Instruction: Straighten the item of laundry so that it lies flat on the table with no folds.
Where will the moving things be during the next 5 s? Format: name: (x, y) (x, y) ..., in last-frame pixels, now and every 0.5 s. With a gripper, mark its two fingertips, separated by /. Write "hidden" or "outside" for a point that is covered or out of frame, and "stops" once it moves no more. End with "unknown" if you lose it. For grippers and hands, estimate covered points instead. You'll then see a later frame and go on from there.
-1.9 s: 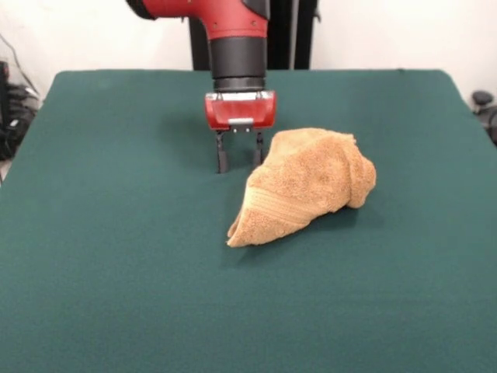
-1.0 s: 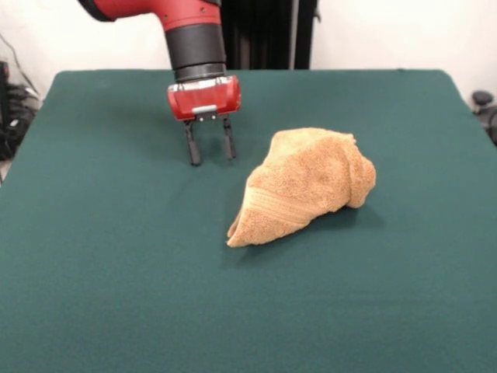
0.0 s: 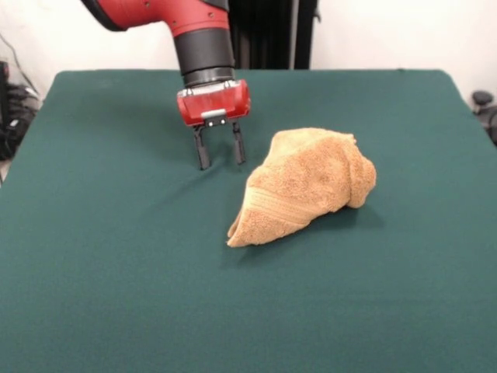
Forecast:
red robot gripper with black fingers: (206, 169)/(241, 163) (207, 169)/(241, 165) (207, 170)/(243, 166) (207, 171)/(243, 168) (207, 172)/(243, 170) (208, 173)/(243, 173) (209, 172)/(244, 177) stops

